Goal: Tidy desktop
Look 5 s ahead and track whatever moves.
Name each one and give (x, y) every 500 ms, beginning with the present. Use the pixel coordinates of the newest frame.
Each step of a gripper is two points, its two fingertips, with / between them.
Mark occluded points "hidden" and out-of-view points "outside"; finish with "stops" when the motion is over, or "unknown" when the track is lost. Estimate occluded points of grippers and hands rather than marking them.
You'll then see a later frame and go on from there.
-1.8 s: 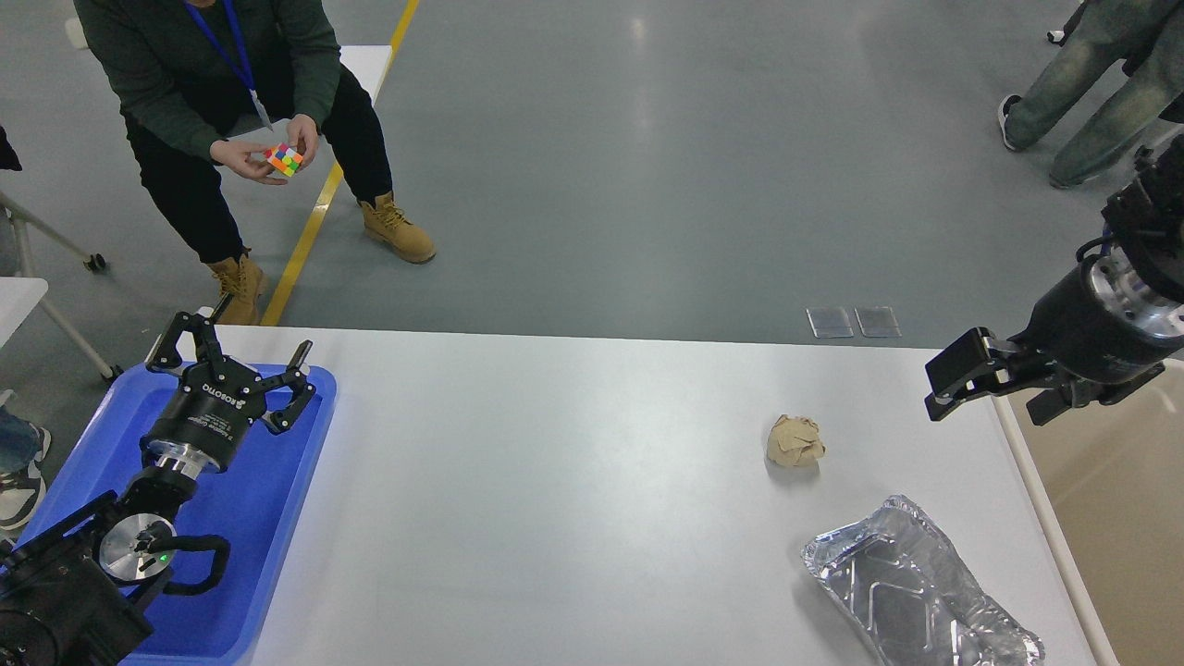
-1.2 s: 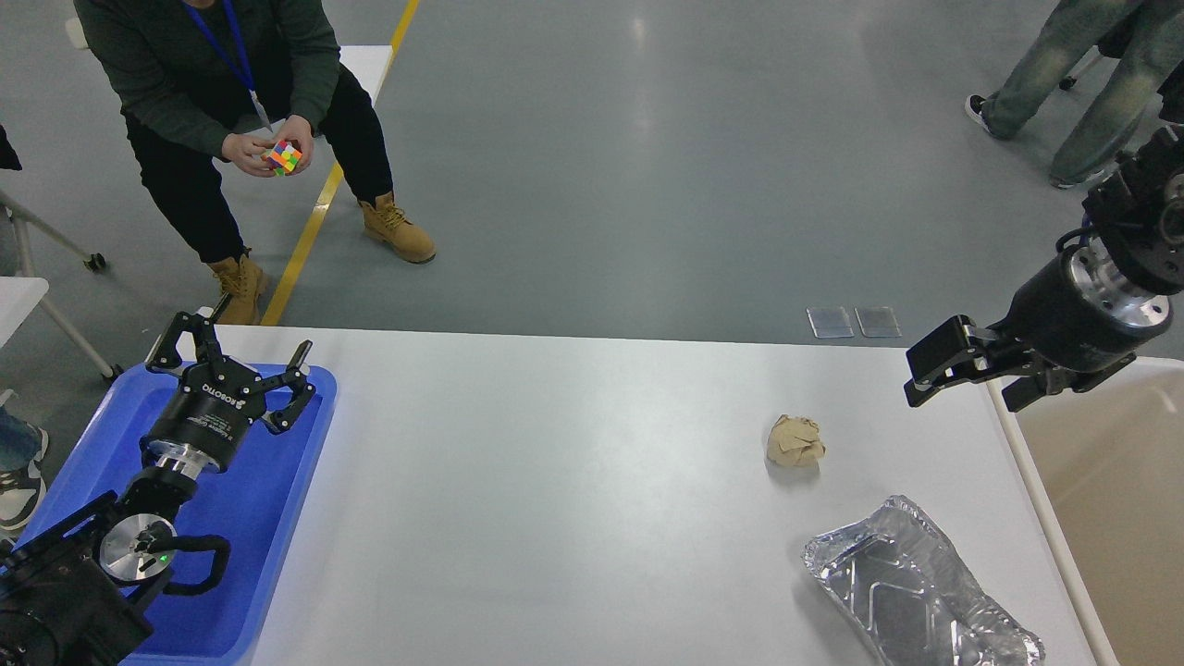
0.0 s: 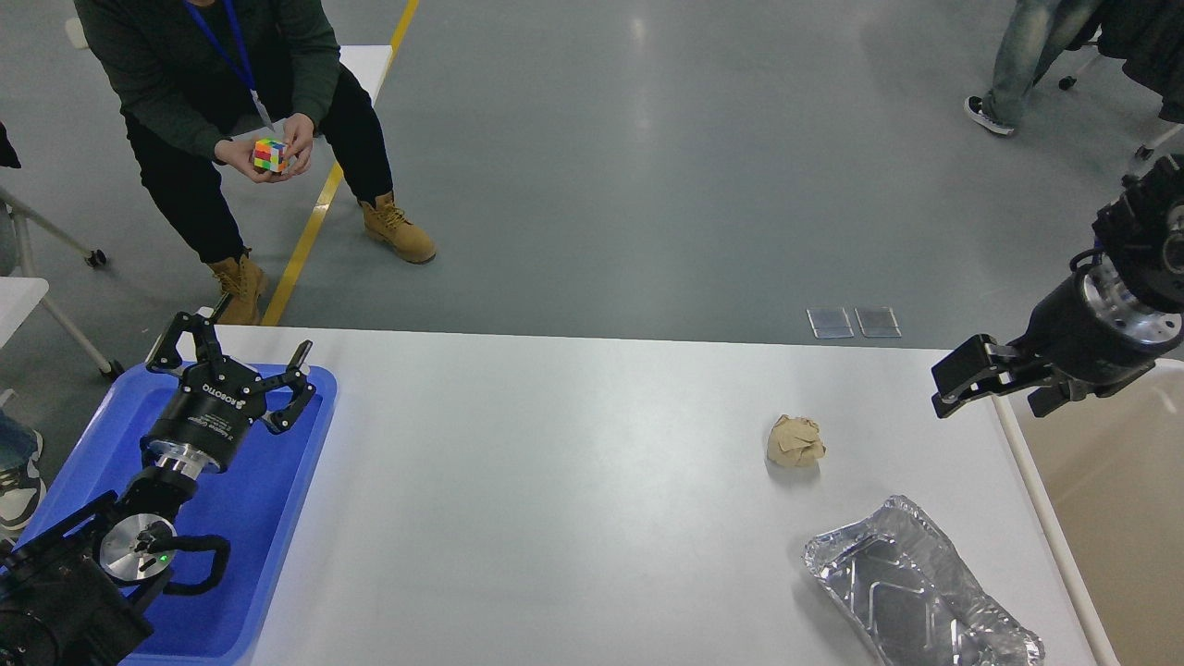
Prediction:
aluminum foil tray: (918, 598) (918, 598) (918, 598) (918, 598) (918, 598) (923, 583) (932, 558) (942, 533) (958, 448) (974, 367) (1003, 317)
robot's right gripper: (926, 395)/(1011, 395) (941, 466)/(1016, 460) (939, 524)/(1008, 523) (933, 561)/(999, 557) (912, 578)/(968, 571) (928, 595)/(928, 595) (935, 579)/(935, 579) (954, 513)/(954, 513) (972, 411)/(972, 411) (967, 361)/(967, 361) (1003, 315)/(1003, 315)

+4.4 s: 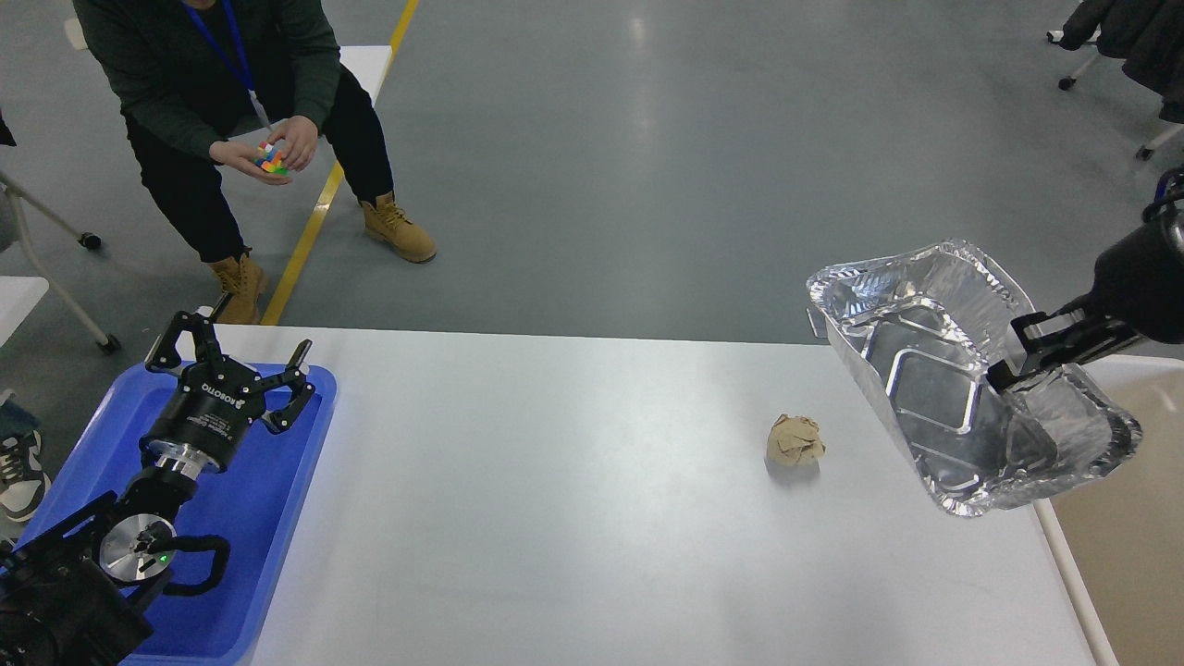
aluminum foil tray: (969, 376) (998, 325) (1053, 300) (1130, 358) (1171, 426) (1169, 485) (1151, 510) (1102, 553) hidden hidden hidden
robot's right gripper: (972, 365)/(972, 365) (986, 322)/(986, 322) (1078, 311)/(1078, 311) outside outside outside outside outside outside outside (1031, 231)/(1117, 256)

